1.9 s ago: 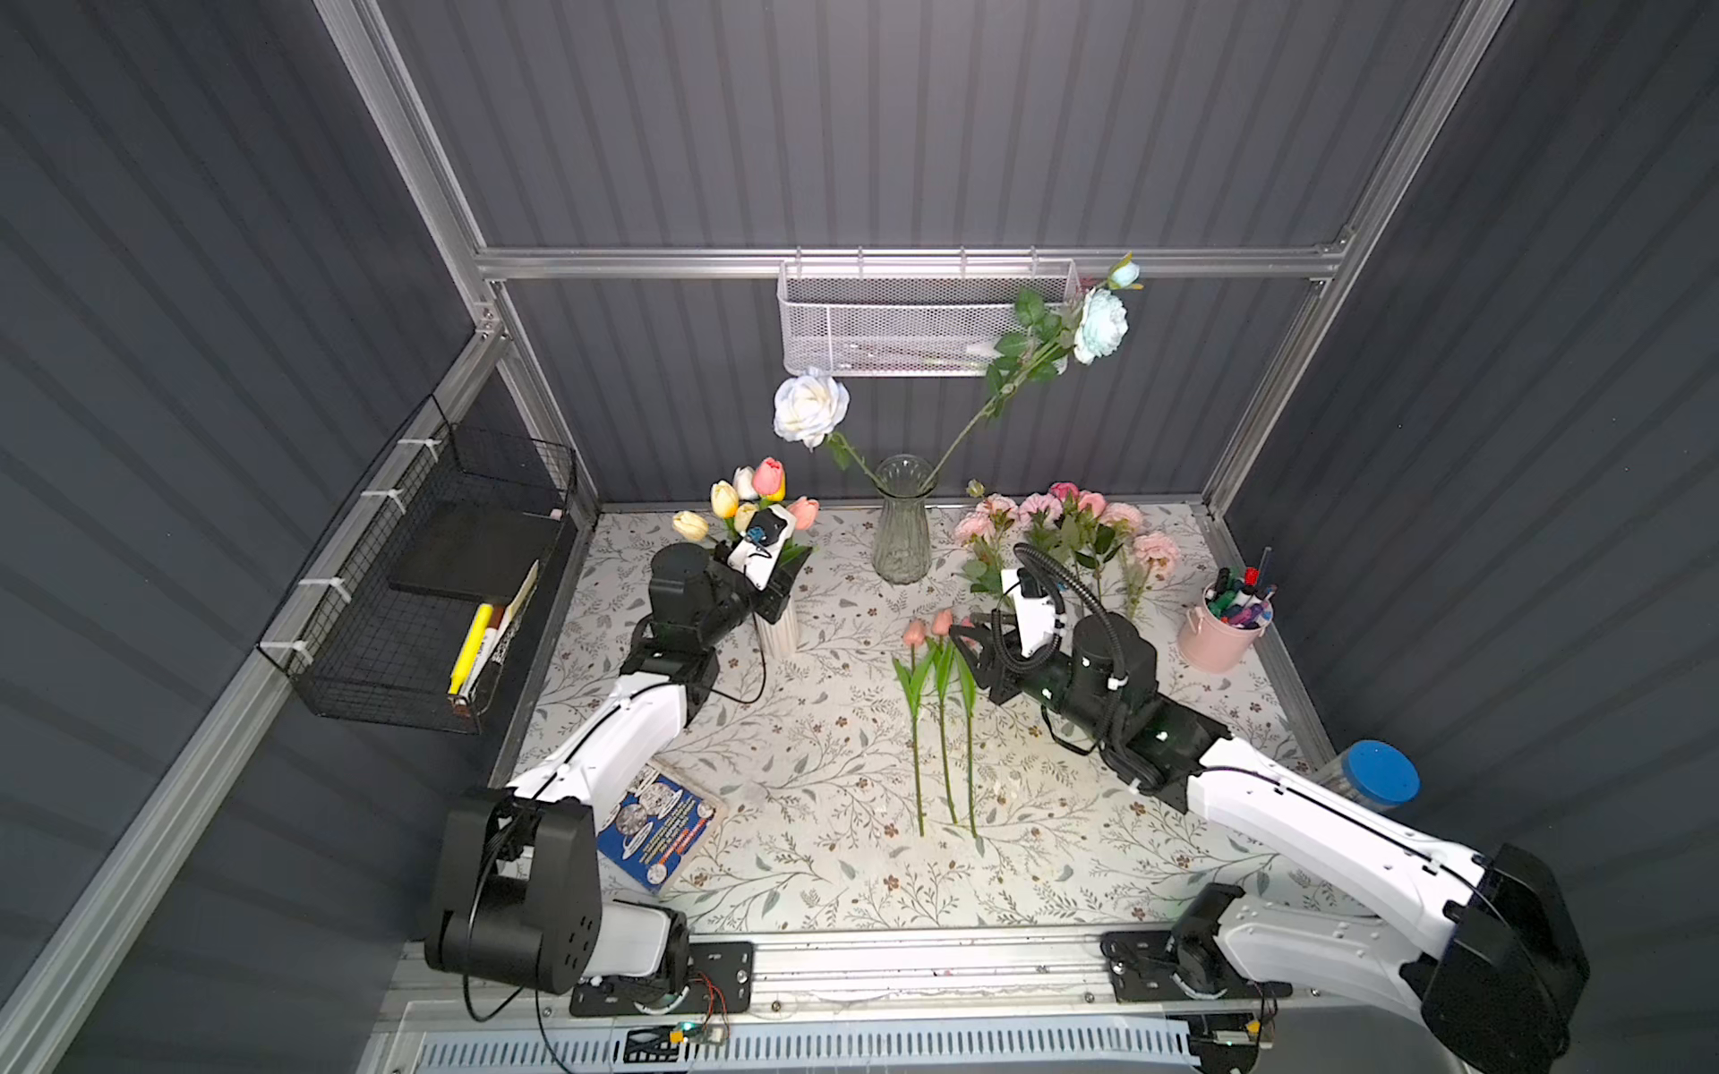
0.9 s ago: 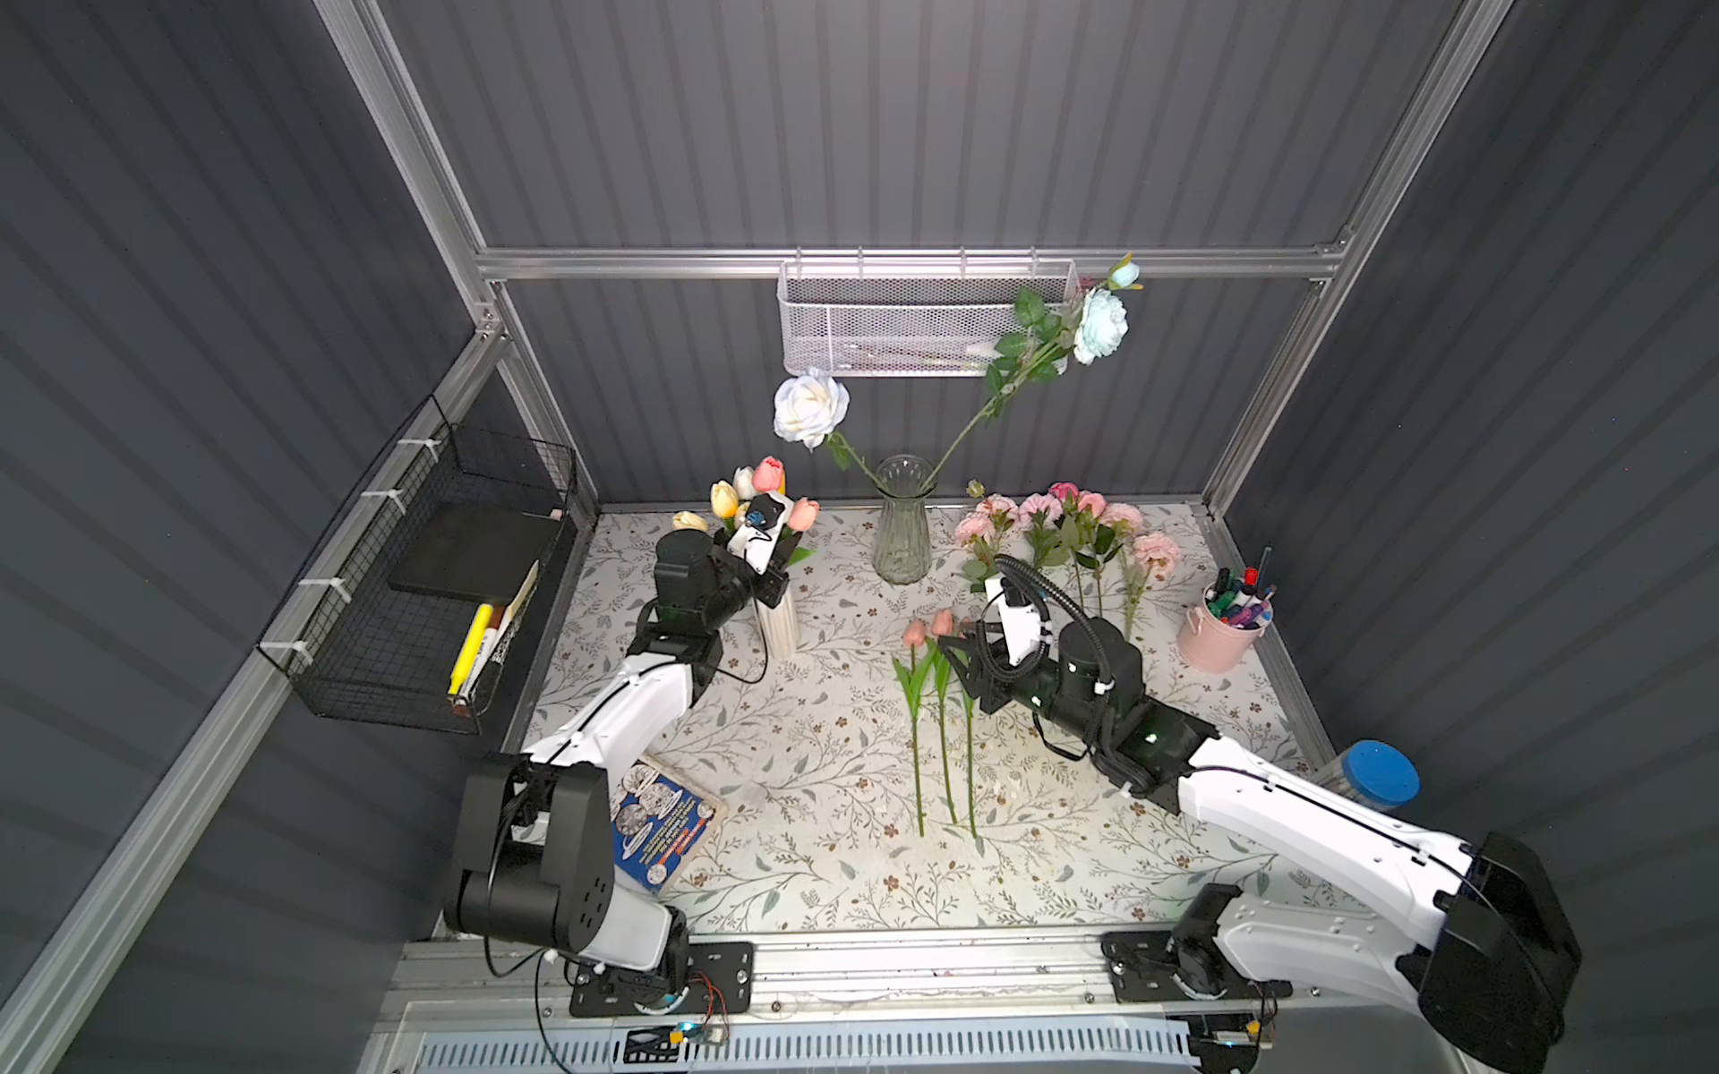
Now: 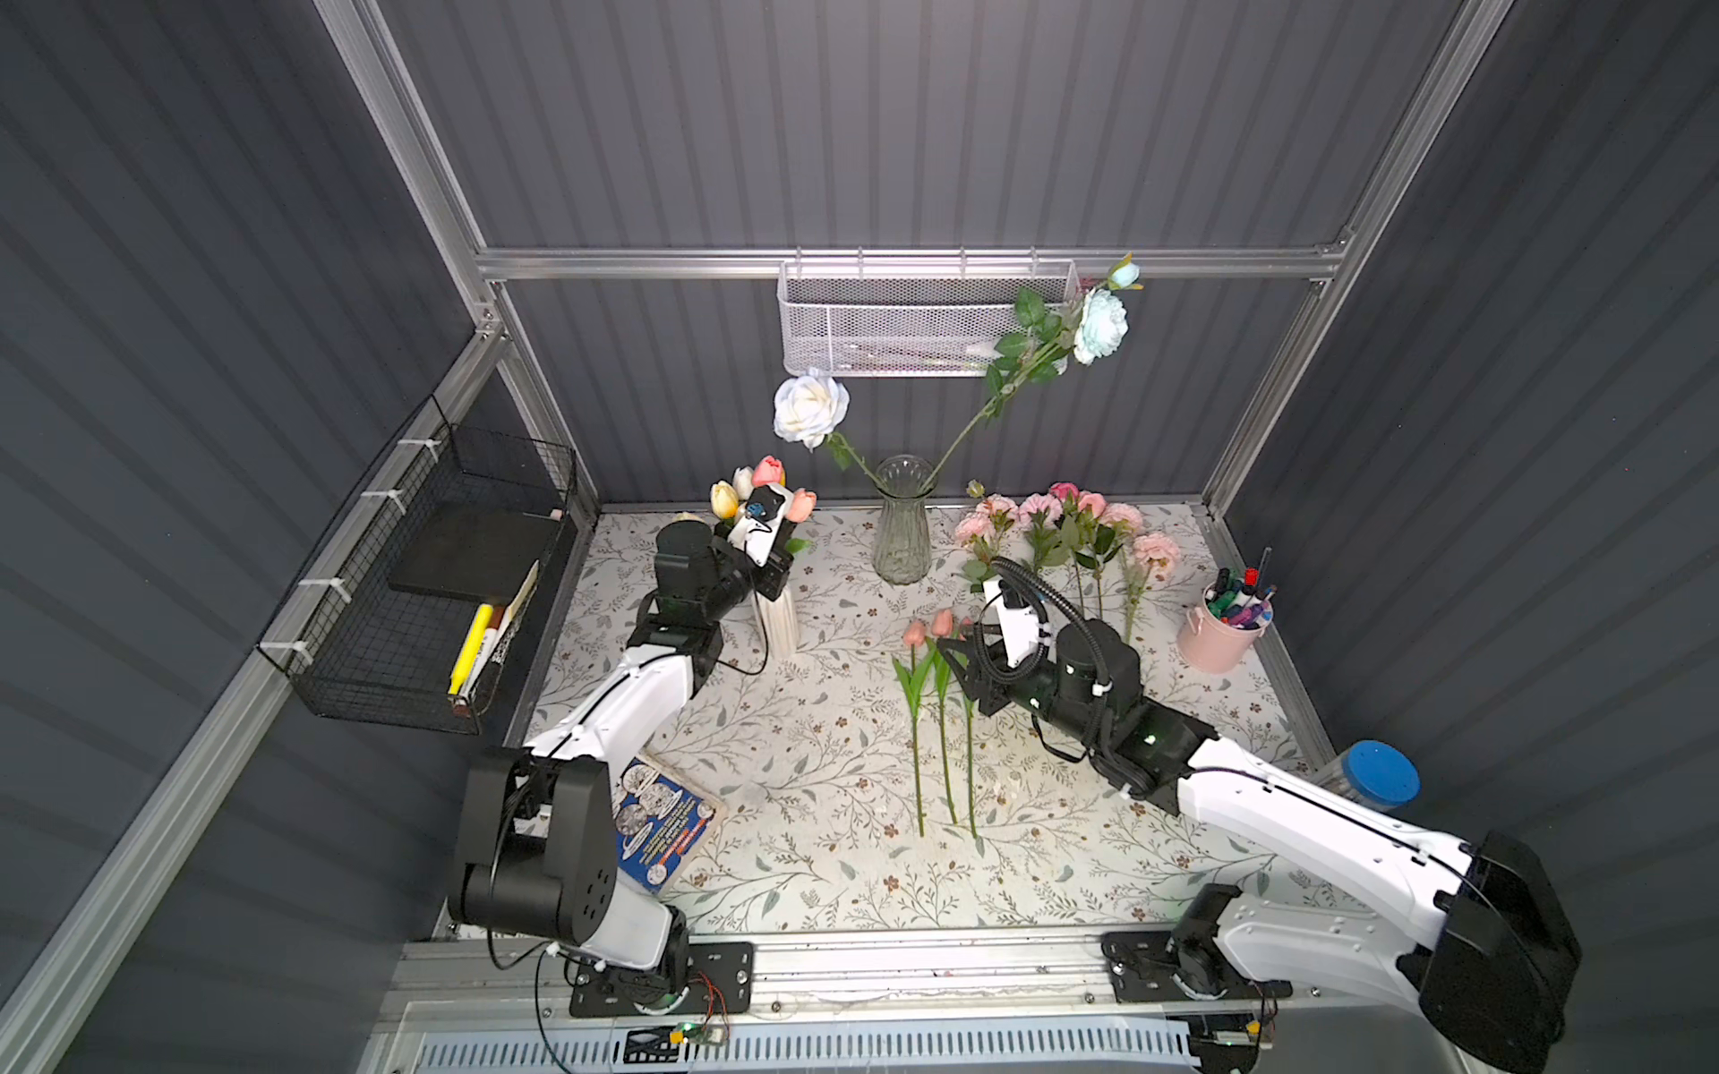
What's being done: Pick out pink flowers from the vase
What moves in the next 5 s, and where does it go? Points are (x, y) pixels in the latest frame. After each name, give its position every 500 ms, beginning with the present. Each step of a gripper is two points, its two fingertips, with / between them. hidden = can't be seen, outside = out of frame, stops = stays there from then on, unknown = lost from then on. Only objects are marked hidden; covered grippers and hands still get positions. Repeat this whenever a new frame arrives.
pale pink tulip: (787, 553) (763, 485) (739, 417) (744, 403) (850, 593) (896, 712) stops
robot's left gripper: (791, 519)/(792, 520) (777, 462)/(778, 463) (747, 358)/(749, 359) (734, 335)/(736, 336) (862, 534)/(863, 534) (903, 656)/(905, 656) (894, 668)/(895, 667) (893, 660)/(904, 658) (880, 640)/(904, 637) (844, 610)/(872, 615) (692, 634)/(733, 633)
robot's right gripper: (939, 641)/(962, 628) (939, 641)/(962, 629) (946, 629)/(970, 616) (982, 621)/(1010, 608) (1013, 616)/(1042, 604) (1015, 621)/(1044, 610) (1015, 624)/(1044, 613) (1012, 625)/(1041, 614) (1012, 626)/(1040, 615) (977, 622)/(1003, 609) (841, 581)/(856, 567)

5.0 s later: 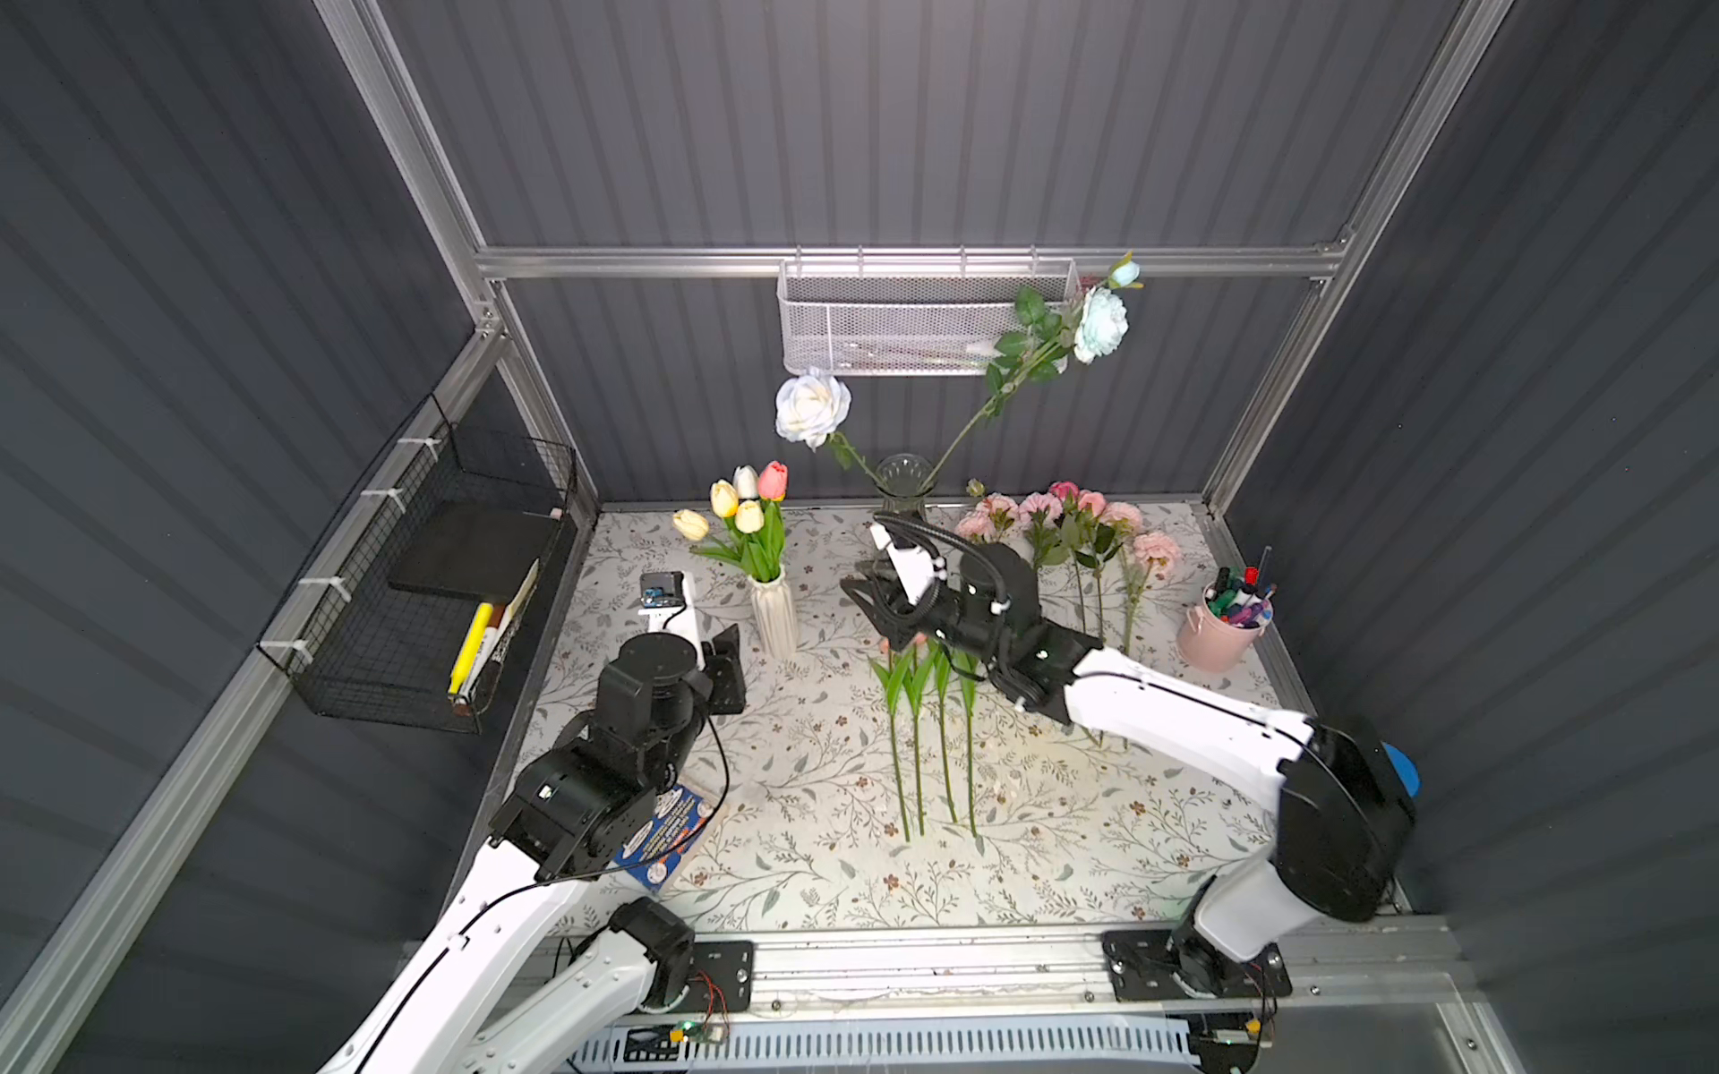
pink tulip: (771, 545) (771, 545) (771, 545) (771, 545) (771, 544) (771, 541) (771, 532) (771, 509) (767, 488) (774, 451) (800, 405)
robot's left gripper: (692, 634)/(733, 633) (646, 668)/(696, 661) (666, 660)/(714, 657) stops
robot's right gripper: (841, 581)/(856, 567) (786, 567)/(798, 553) (771, 552)/(784, 539) (764, 546)/(776, 534) (761, 545)/(770, 536) (765, 542)/(766, 541) (765, 528)/(765, 527) (764, 511)/(765, 511) (758, 478)/(759, 477) (764, 458)/(765, 457) (795, 412)/(795, 411)

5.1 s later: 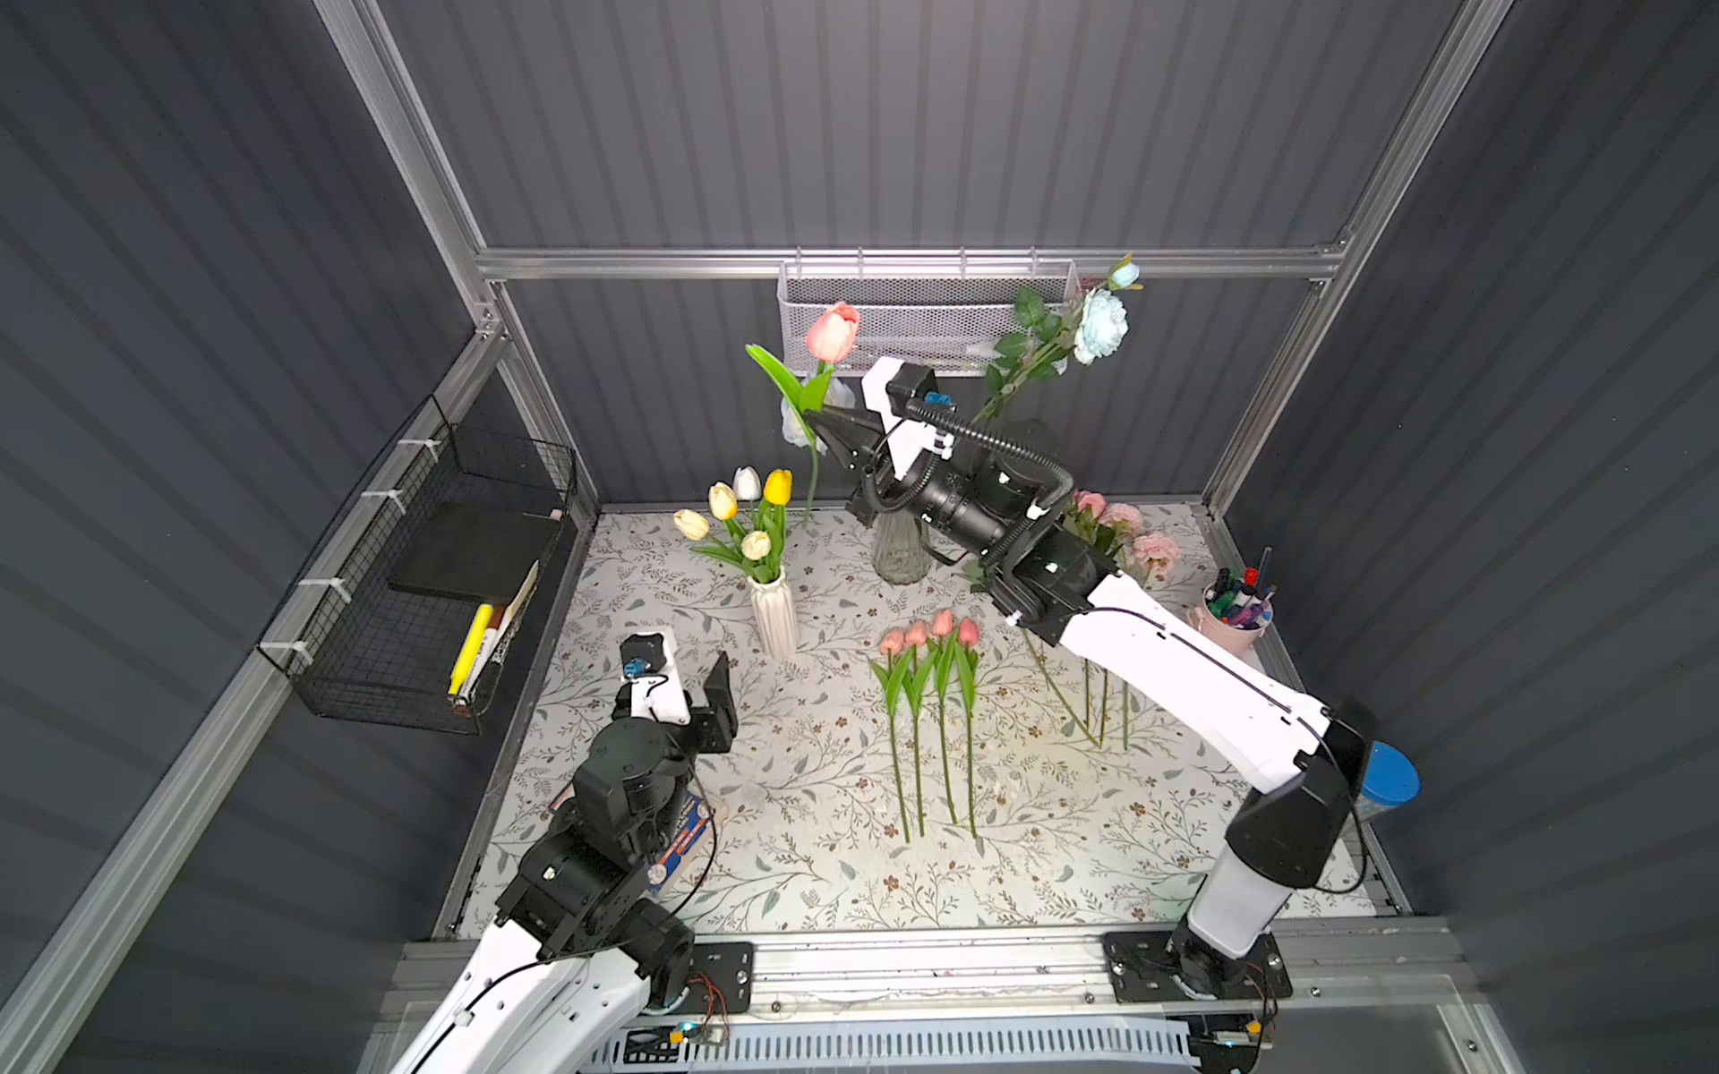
pink tulip: (811, 397) (851, 567) (862, 695) (857, 712) stops
robot's left gripper: (674, 658)/(725, 657) (690, 657)/(747, 662) (688, 657)/(745, 662) (692, 657)/(748, 663) (693, 657)/(749, 663) (699, 657)/(755, 666) (714, 657)/(788, 683) (764, 647)/(830, 681) (707, 638)/(773, 656) (692, 654)/(754, 661) (695, 632)/(755, 640)
robot's right gripper: (808, 411)/(809, 410) (903, 575)/(903, 574) (860, 673)/(861, 674) (853, 688)/(854, 688) (855, 699)/(866, 700) (845, 676)/(878, 678) (853, 658)/(904, 656) (924, 628)/(981, 597) (1025, 623)/(1100, 591) (1092, 662)/(1159, 656) (1093, 644)/(1155, 642)

